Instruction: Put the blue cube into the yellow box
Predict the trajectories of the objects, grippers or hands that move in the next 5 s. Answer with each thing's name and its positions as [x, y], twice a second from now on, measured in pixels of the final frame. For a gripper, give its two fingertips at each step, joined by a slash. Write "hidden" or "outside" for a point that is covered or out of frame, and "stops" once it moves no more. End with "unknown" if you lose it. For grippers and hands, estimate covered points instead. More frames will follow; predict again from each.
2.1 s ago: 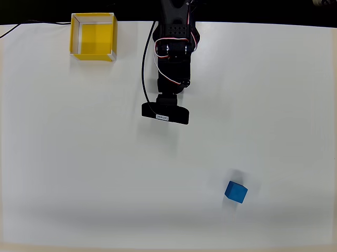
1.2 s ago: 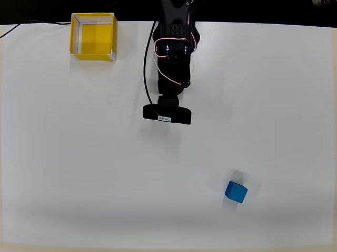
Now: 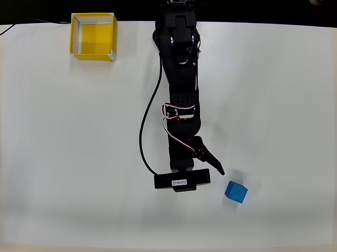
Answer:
blue cube: [236, 192] [236, 192] [236, 192] [236, 192] [236, 197] [216, 209] [135, 216] [54, 149] [35, 79] [51, 44] [63, 39]
gripper: [186, 185]/[221, 182] [206, 199]/[238, 192] [220, 205]/[250, 196] [227, 211]/[252, 203] [231, 208]/[243, 204] [211, 215]/[224, 212] [131, 223]/[146, 227] [37, 151]/[46, 164] [28, 70]/[30, 85] [51, 34]/[50, 49] [66, 30]/[63, 43]

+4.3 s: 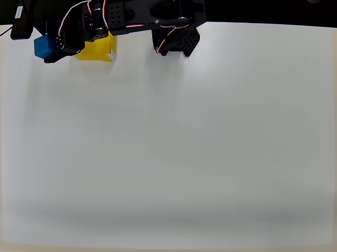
blue cube: [46, 47] [58, 41] [71, 35] [88, 34] [91, 38] stops
gripper: [43, 45]/[43, 59] [63, 30]/[60, 44] [76, 30]/[72, 42] [91, 30]/[88, 43] [97, 30]/[94, 45] [91, 24]/[91, 28] [94, 37]/[94, 37] [127, 92]/[130, 94] [167, 111]/[170, 111] [175, 106]/[175, 106] [170, 98]/[170, 98]

